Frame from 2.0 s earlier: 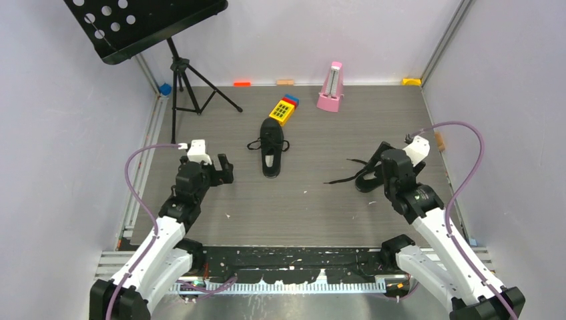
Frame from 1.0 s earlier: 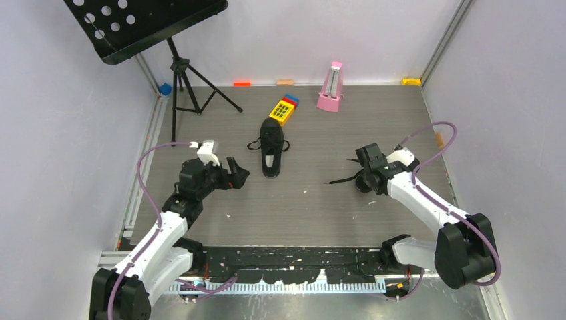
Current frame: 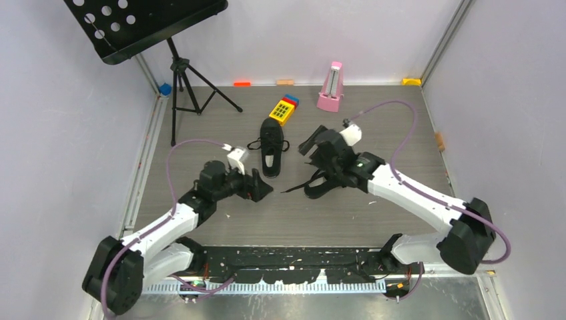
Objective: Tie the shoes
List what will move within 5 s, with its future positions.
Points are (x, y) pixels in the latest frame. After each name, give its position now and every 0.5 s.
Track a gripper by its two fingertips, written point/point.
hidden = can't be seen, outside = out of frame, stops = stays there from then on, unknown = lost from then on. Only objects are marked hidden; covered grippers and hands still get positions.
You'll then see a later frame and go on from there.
black lace-up shoe: (337, 178) (337, 178) (337, 178) (333, 178) (333, 178) (331, 175) (321, 159) (325, 151) (329, 144) (331, 141) (336, 158)
robot's left gripper: (257, 180)/(272, 187) (293, 205)/(307, 214) (305, 192)/(319, 197) (294, 167)/(307, 169) (283, 157)/(297, 162) (270, 161)/(285, 165) (272, 156)/(285, 163) (297, 152)/(307, 173) (314, 165)/(322, 187) (324, 177)/(328, 188) (314, 190)/(314, 191)
robot's right gripper: (303, 146)/(320, 159) (354, 150)/(365, 153) (353, 157)/(360, 159) (334, 180)/(344, 182) (319, 154)/(332, 152) (310, 157)/(316, 154) (322, 123)/(322, 123) (329, 107)/(329, 107) (332, 106)/(332, 106) (334, 106)/(334, 106) (347, 119)/(347, 119)

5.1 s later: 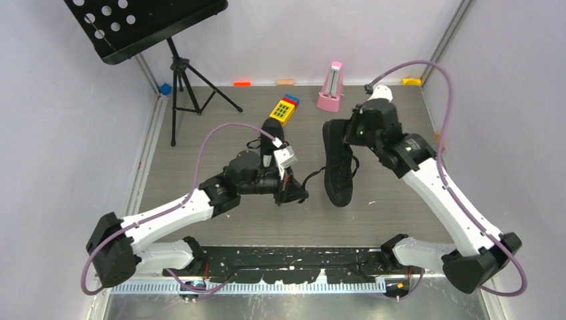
black lace-up shoe: (338, 162) (307, 185) stops
robot's left gripper: (308, 194)/(309, 195) (286, 197)/(286, 197) (279, 188)/(279, 188) (278, 184)/(278, 185) (274, 177)/(275, 177) (273, 170)/(273, 171) (281, 181)/(281, 181) (283, 186)/(284, 186) (274, 183)/(274, 183) (272, 174)/(283, 180) (293, 158)/(308, 170)
robot's right gripper: (344, 129)/(344, 129) (319, 160)/(320, 160) (306, 150)/(313, 150) (314, 164)/(326, 164) (290, 168)/(301, 161) (285, 165)/(285, 165) (301, 168)/(301, 168) (305, 170)/(308, 169) (302, 169)/(302, 169) (302, 161)/(302, 161) (303, 161)/(303, 161)

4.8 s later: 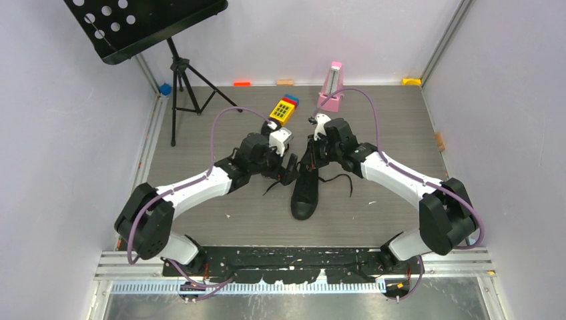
robot's left gripper: (282, 161)/(299, 174) (299, 158)/(310, 167) (302, 164)/(309, 170) (304, 169)/(308, 171) (307, 172)/(307, 172) stops
robot's right gripper: (303, 161)/(303, 161) (304, 160)/(304, 160) (307, 160)/(307, 160) (310, 159)/(310, 159) (316, 163)/(316, 163) (327, 171)/(342, 173) (333, 173)/(347, 183) (331, 176)/(336, 182) (332, 177)/(332, 177) (319, 161)/(319, 161) (312, 157)/(312, 157)

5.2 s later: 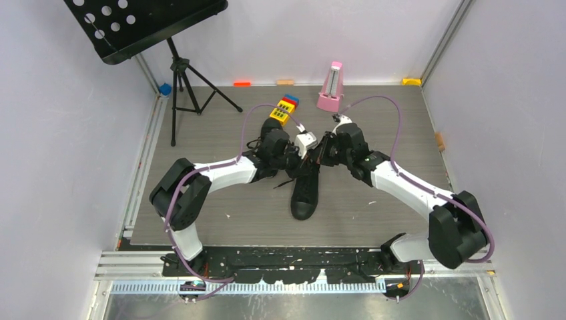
robot's right gripper: (310, 156)/(310, 156) (315, 151)/(315, 151) (313, 155)/(313, 155) (309, 152)/(313, 153) (313, 149)/(325, 152) (326, 157)/(336, 160) (315, 161)/(324, 163) (315, 159)/(315, 159) (314, 163)/(314, 163) (317, 154)/(317, 154) (304, 141)/(304, 141)

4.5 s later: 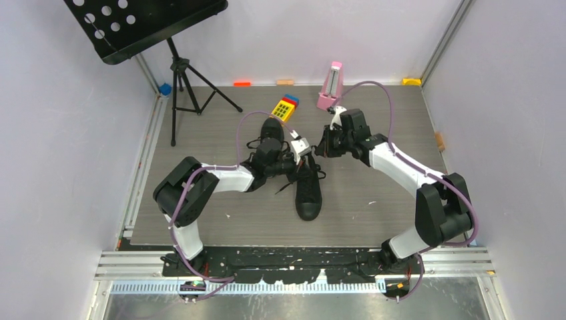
robot's left gripper: (313, 173)/(313, 173) (314, 173)/(315, 173) (313, 172)/(313, 172) (311, 171)/(311, 172) (310, 172)/(311, 172) (311, 172)/(311, 173) (303, 171)/(304, 173) (291, 178)/(291, 178) (308, 172)/(309, 173) (332, 174)/(333, 174) (314, 167)/(325, 171)
robot's right gripper: (316, 152)/(316, 152) (304, 141)/(304, 141) (299, 139)/(299, 139) (298, 141)/(298, 141) (296, 134)/(296, 134) (302, 132)/(302, 132) (325, 137)/(325, 137) (341, 136)/(341, 136) (332, 142)/(332, 142) (328, 144)/(328, 144) (339, 160)/(339, 160)

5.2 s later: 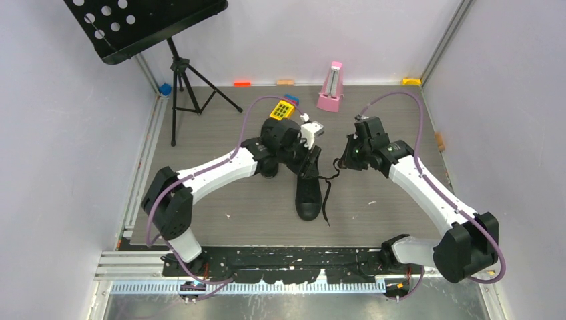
robot's left gripper: (310, 167)/(319, 174) (314, 178)/(316, 188) (317, 181)/(317, 181) (313, 172)/(313, 173) (313, 171)/(314, 179) (321, 176)/(321, 185) (320, 181)/(319, 190) (316, 181)/(316, 181) (318, 179)/(318, 179) (325, 172)/(325, 172) (323, 172)/(323, 172)
robot's right gripper: (340, 164)/(340, 164) (338, 173)/(338, 173) (340, 179)/(340, 179) (330, 180)/(330, 180) (326, 182)/(326, 182) (345, 178)/(345, 178) (358, 174)/(358, 174) (356, 173)/(356, 173) (351, 170)/(351, 170) (352, 167)/(352, 167) (337, 170)/(337, 170)

